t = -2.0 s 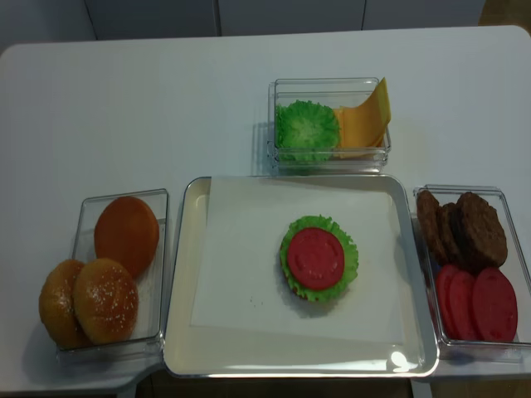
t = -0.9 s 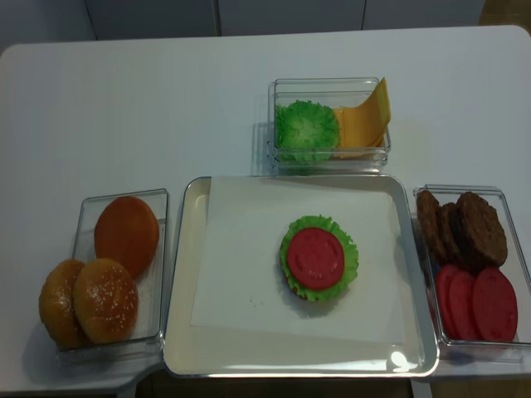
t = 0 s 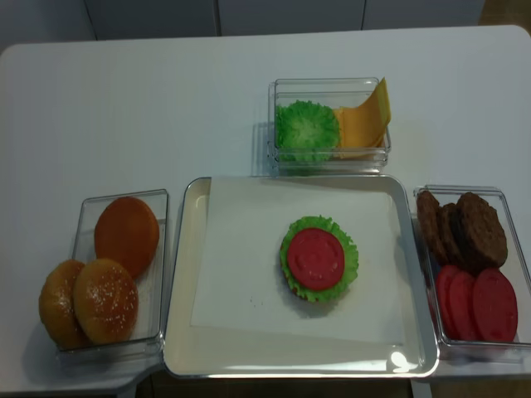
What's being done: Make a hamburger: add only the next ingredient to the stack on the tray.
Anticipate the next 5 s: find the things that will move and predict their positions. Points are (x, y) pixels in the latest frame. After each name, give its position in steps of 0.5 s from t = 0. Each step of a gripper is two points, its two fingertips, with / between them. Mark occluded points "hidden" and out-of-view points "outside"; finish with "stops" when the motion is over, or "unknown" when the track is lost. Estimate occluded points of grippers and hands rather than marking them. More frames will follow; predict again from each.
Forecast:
brown meat patty: (431, 226) (431, 226) (431, 226) (431, 226) (431, 226) (432, 227) (433, 228) (436, 223) (443, 211) (438, 201) (376, 217)
thick brown meat patty: (480, 231) (480, 231) (480, 231) (480, 231) (480, 231) (480, 233) (480, 233) (478, 230) (473, 230) (463, 232) (463, 232)
black robot gripper: outside outside (467, 193)/(514, 192) (422, 212)/(459, 209) (414, 224)/(445, 221) (419, 227)/(442, 223) (422, 229)/(439, 225) (426, 225)/(441, 221) (433, 214)/(450, 210) (429, 200)/(448, 195) (367, 221)/(385, 214)

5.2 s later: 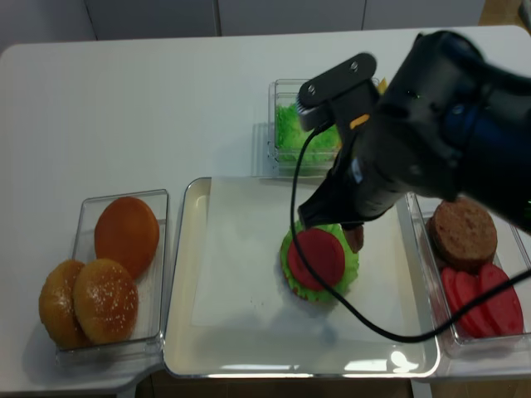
brown meat patty: (351, 223) (341, 235) (341, 234) (338, 236) (335, 240) (327, 252) (318, 264) stops
black robot gripper: (343, 229)/(359, 221) (333, 241)/(349, 232) (333, 240)/(348, 231) (328, 246)/(345, 235) (322, 257)/(343, 242) (314, 271)/(345, 251) (317, 267)/(363, 241) (332, 245)/(382, 220) outside outside outside

